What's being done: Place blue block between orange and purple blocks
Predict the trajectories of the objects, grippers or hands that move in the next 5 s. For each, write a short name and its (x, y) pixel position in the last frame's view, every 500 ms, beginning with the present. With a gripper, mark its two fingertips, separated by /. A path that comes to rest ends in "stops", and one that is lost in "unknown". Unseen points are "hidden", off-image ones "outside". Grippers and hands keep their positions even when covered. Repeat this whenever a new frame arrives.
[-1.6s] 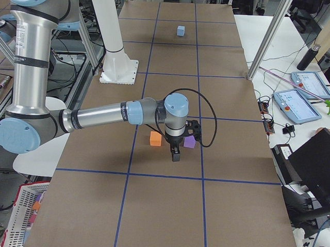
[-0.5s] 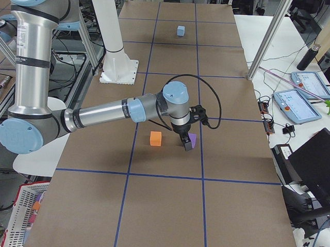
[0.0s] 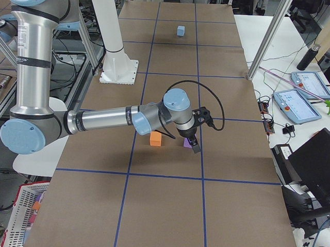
light blue block: (181, 31) (181, 31) (181, 31) (181, 32) (182, 32) (184, 33) (184, 39) (182, 54) (180, 66) (179, 69) (178, 71)
robot's left gripper: outside/(192, 0) (190, 15)/(187, 18) (184, 27)/(181, 31) (181, 29)/(179, 34) (180, 31)/(178, 35) (180, 33)/(178, 36) (186, 37)/(185, 40) (181, 53)/(181, 57) (178, 66)/(178, 71) (176, 66)/(176, 73) (182, 56)/(183, 62)
robot's right gripper: (189, 135)/(197, 151) (192, 133)/(198, 149) (191, 131)/(196, 147) (190, 132)/(196, 148) (190, 132)/(196, 148) (190, 132)/(196, 148) (190, 131)/(196, 148) (191, 130)/(196, 146) (191, 129)/(196, 145) (191, 127)/(197, 143) (195, 110)/(202, 125)

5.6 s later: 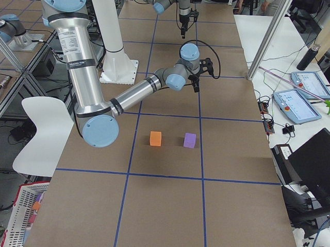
light blue block: hidden hidden (178, 71) (178, 71) (178, 71) (181, 71) (186, 72) (190, 78) (193, 97) (191, 112) (185, 122)
robot's left gripper: (184, 34)/(182, 41) (187, 19)/(183, 25) (190, 1)/(186, 5) outside/(185, 0) outside/(185, 0) outside/(185, 0) outside/(184, 1) outside outside stops
robot's right gripper: (193, 78)/(196, 90) (186, 62)/(188, 72) (174, 59)/(175, 67) (172, 65)/(173, 72) (176, 66)/(178, 73) (178, 67)/(180, 73) (181, 68)/(182, 72) (194, 71)/(195, 75) (198, 89)/(200, 94) (190, 114)/(192, 119) (183, 124)/(184, 130)

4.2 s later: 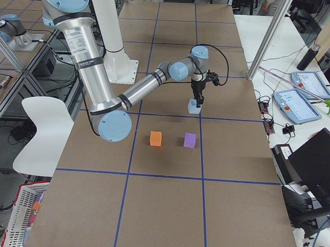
light blue block: (194, 107) (188, 117) (182, 127) (179, 132) (177, 134) (176, 135) (176, 137) (177, 140) (177, 143) hidden hidden
robot's right gripper: (196, 102)/(198, 107) (185, 121)/(187, 127) (183, 125)/(184, 131) (180, 129)/(180, 135) (178, 129)/(178, 136) (177, 130)/(177, 137) (179, 129)/(178, 139) (179, 123)/(179, 136) (182, 134)/(185, 149) (175, 149)/(178, 166) (171, 152)/(174, 170)

